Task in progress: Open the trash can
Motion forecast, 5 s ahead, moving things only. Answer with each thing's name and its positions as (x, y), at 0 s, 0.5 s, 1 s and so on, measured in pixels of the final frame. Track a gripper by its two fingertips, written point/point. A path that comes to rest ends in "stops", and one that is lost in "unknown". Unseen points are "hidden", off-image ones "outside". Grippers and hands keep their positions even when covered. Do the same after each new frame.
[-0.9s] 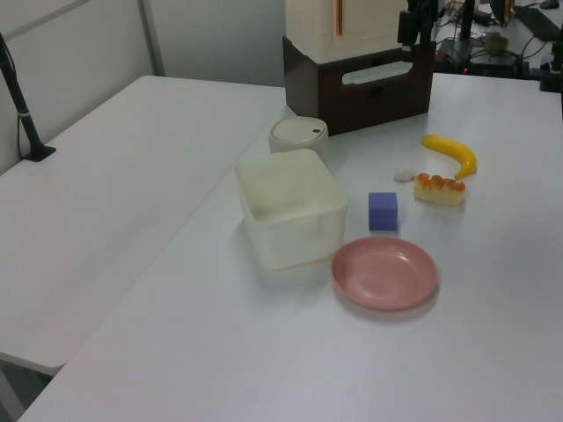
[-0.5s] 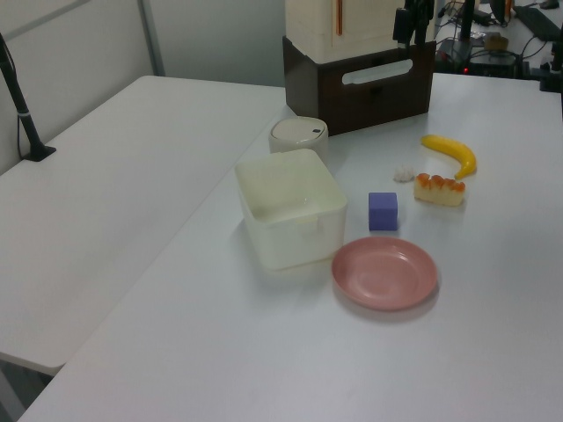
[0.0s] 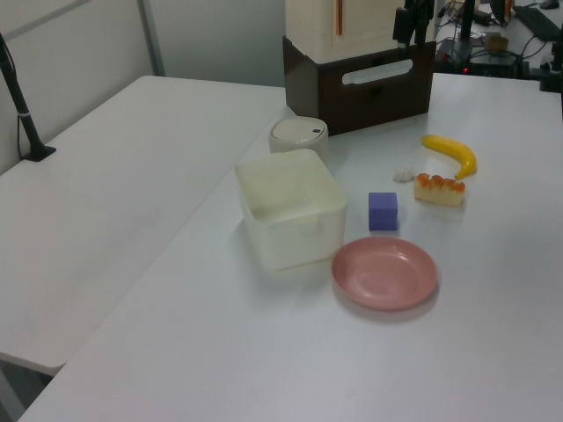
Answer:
gripper: (419, 45)/(403, 59) (419, 45)/(403, 59) (419, 45)/(403, 59) (419, 46)/(403, 60) (419, 48)/(403, 62) (419, 48)/(403, 62) (407, 59)/(396, 70) (370, 92)/(370, 93) (332, 94)/(332, 94) (324, 106)/(324, 106) (321, 123)/(321, 123)

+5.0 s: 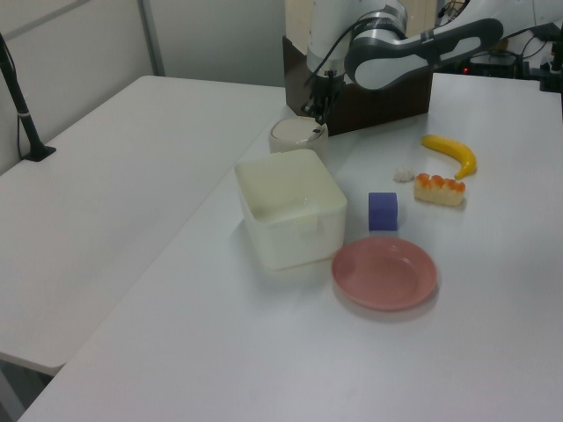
gripper: (321, 122)/(321, 122) (320, 123)/(320, 124) (319, 127)/(318, 127) (318, 128)/(318, 128) (320, 117)/(319, 117) (320, 101)/(320, 101) (338, 101)/(338, 101) (393, 79)/(393, 79) (409, 50)/(408, 51) (410, 37)/(402, 46) (411, 36)/(401, 48)

